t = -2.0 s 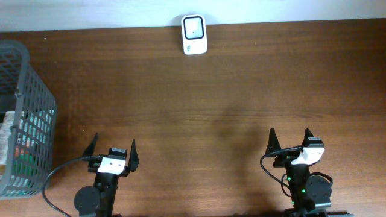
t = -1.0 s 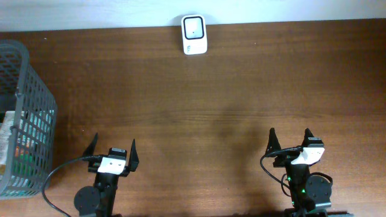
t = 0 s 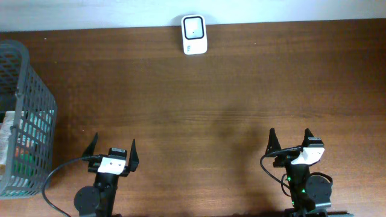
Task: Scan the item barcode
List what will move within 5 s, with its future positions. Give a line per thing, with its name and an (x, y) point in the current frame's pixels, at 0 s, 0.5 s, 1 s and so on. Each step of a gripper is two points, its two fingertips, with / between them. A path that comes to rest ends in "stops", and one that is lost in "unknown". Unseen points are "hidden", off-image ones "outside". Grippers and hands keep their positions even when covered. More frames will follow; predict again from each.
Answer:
left gripper: (97, 133)/(134, 139) (96, 129)/(135, 137) (96, 125)/(135, 135) (102, 109)/(137, 117) (113, 86)/(140, 90) (106, 61)/(124, 63) (86, 45)/(98, 48) outside outside outside outside

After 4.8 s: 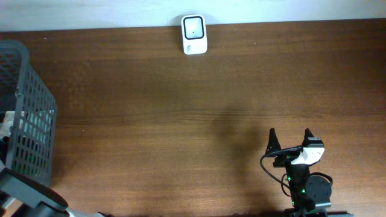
green-lidded jar: (23, 164) (23, 164) (1, 145) (8, 92) (85, 57) (176, 75) (218, 103) (225, 109) stops
left gripper: outside outside outside outside (101, 37)/(110, 55) (165, 67)/(185, 71) (209, 96)/(231, 100) (209, 82)/(231, 89) (200, 58)/(223, 66) (68, 12)/(80, 40) outside

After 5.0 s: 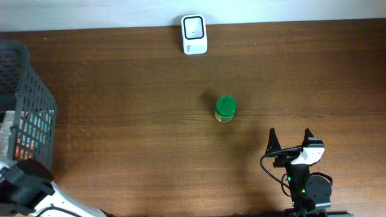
teal packet: (36, 127) (36, 127) (33, 123) (29, 119) (59, 104) (111, 80) (184, 118) (179, 119) stops
left gripper: outside outside outside outside outside (96, 60)/(104, 81) (182, 104)/(184, 116) (175, 72)/(176, 91) outside outside outside

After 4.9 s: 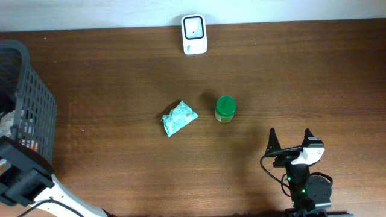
white tube with gold cap: (5, 140) (4, 135) (4, 133) hidden hidden (102, 63) (130, 92) (152, 117) stops
left gripper: outside outside outside outside outside (95, 71)/(113, 74) (124, 91)/(138, 92) (144, 109)/(160, 106) (133, 102)/(161, 97) (125, 78)/(154, 71) outside

